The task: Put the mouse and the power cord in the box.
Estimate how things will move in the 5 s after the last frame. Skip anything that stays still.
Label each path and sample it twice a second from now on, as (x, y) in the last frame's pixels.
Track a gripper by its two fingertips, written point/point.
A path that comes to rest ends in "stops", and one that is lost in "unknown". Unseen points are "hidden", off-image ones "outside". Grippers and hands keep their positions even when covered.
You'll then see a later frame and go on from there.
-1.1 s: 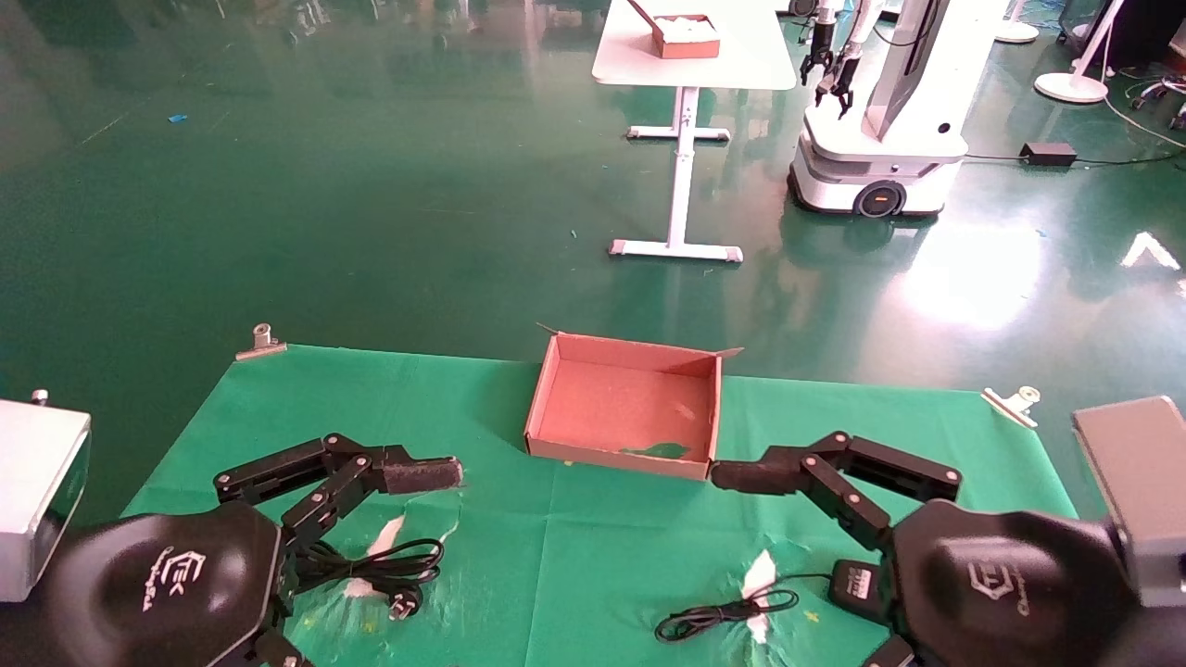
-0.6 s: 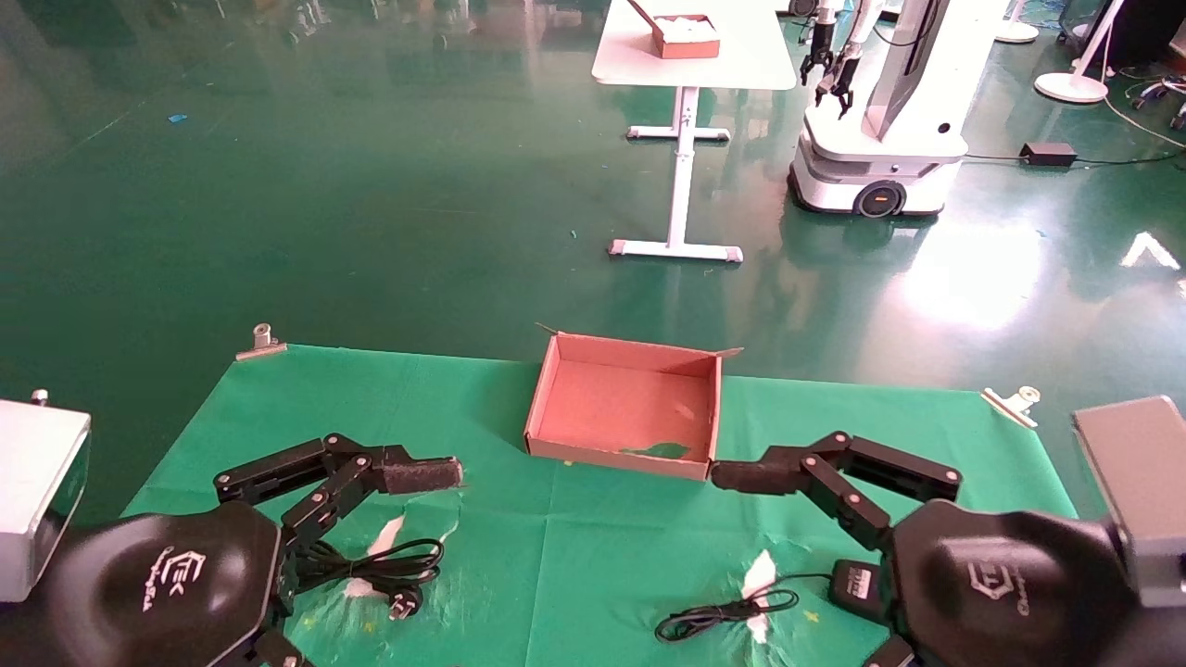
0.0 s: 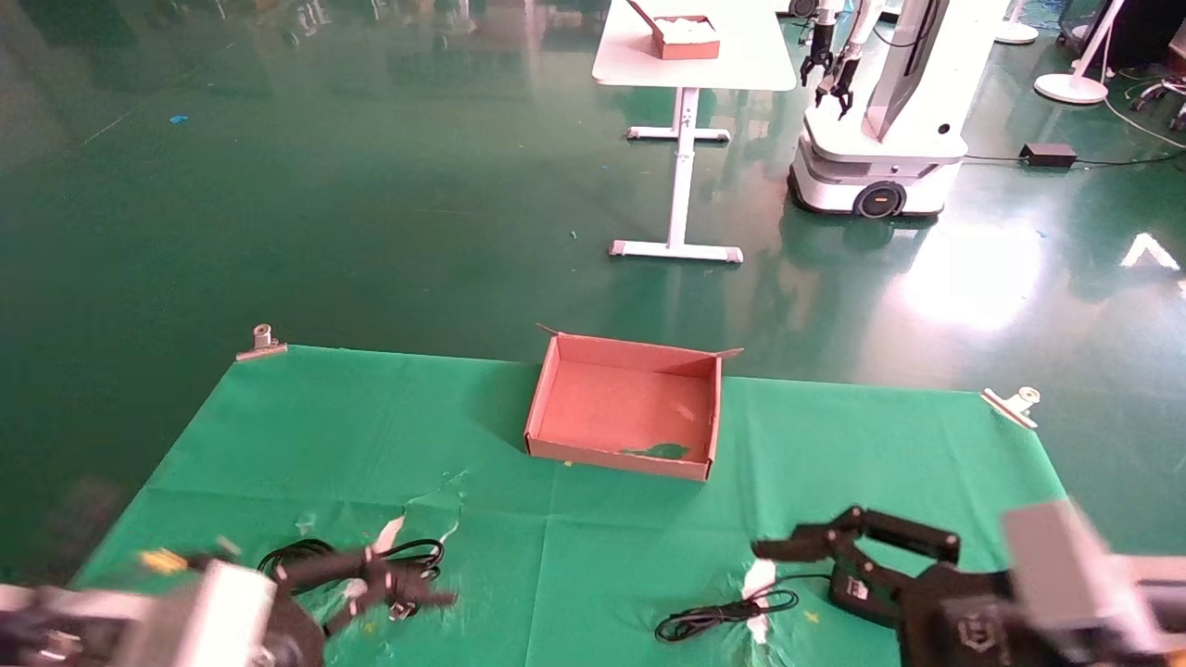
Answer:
black wired mouse: (882, 595) (882, 595) (882, 595) (882, 595) (882, 595) (882, 595) (886, 540) (857, 325) (683, 357) (679, 393) (675, 418)
black coiled power cord: (358, 572) (358, 572) (358, 572) (358, 572) (358, 572) (361, 569) (369, 516) (390, 304) (457, 115) (519, 202) (589, 295)
robot's left gripper: outside/(448, 605) (351, 645)/(372, 562) (322, 602)/(339, 529) (318, 591)/(333, 520) (323, 586)/(335, 525) (331, 573)/(338, 538) (324, 539)/(326, 526) (392, 312)/(387, 305) (429, 205)/(423, 199) (477, 292)/(473, 284) (556, 294)/(554, 285)
robot's right gripper: (762, 657)/(768, 532) (785, 615)/(781, 529) (751, 615)/(735, 538) (753, 613)/(736, 539) (748, 607)/(735, 545) (740, 591)/(733, 561) (739, 524)/(738, 515) (745, 274)/(746, 270) (659, 315)/(661, 311) (662, 353)/(664, 349) (705, 283)/(713, 270)

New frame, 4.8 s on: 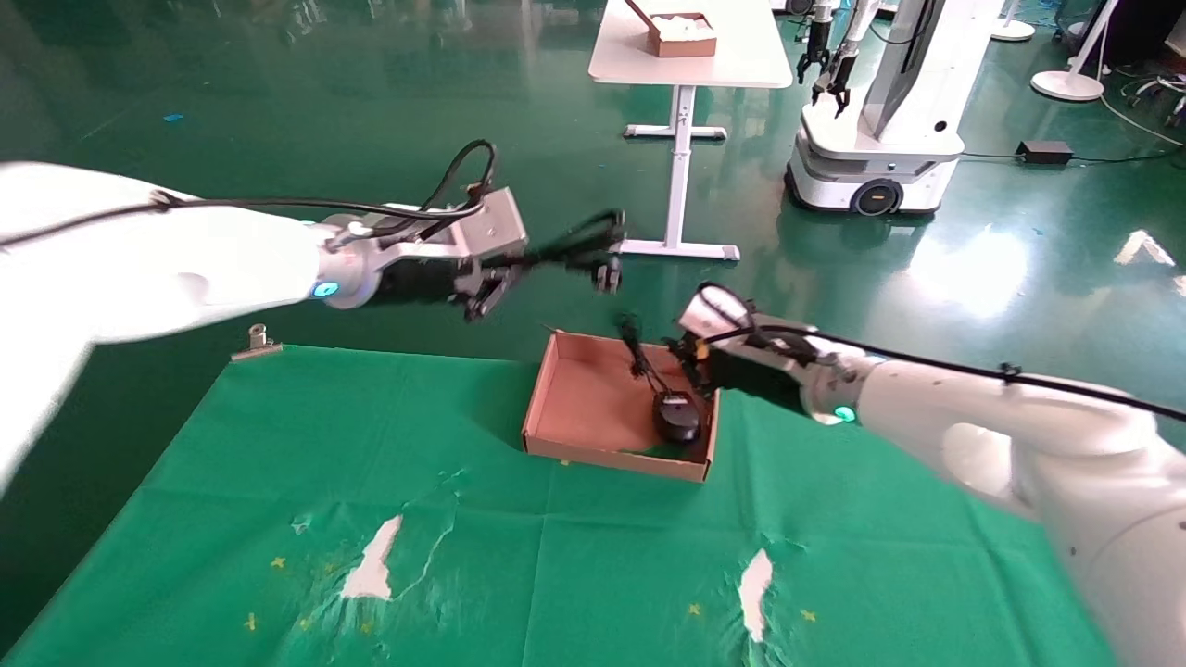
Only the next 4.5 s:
black coiled power cord: (556, 254) (638, 357) (649, 399) (612, 401) (576, 403) (561, 404) stops
robot's left gripper: (520, 284)/(518, 276) (607, 359)/(606, 351) (610, 338)/(610, 329) (607, 348)/(606, 333) (617, 430)/(604, 389) (606, 482)/(579, 412) (550, 535)/(524, 433) (454, 652)/(450, 491) outside/(440, 502) (444, 665)/(444, 499)
robot's right gripper: (678, 324)/(683, 317) (777, 198)/(797, 166) (871, 176)/(915, 107) (868, 191)/(920, 109) (830, 228)/(882, 146) (790, 297)/(835, 210) (751, 417)/(784, 312) (724, 618)/(736, 464) (723, 662)/(729, 494) (723, 643)/(732, 481)

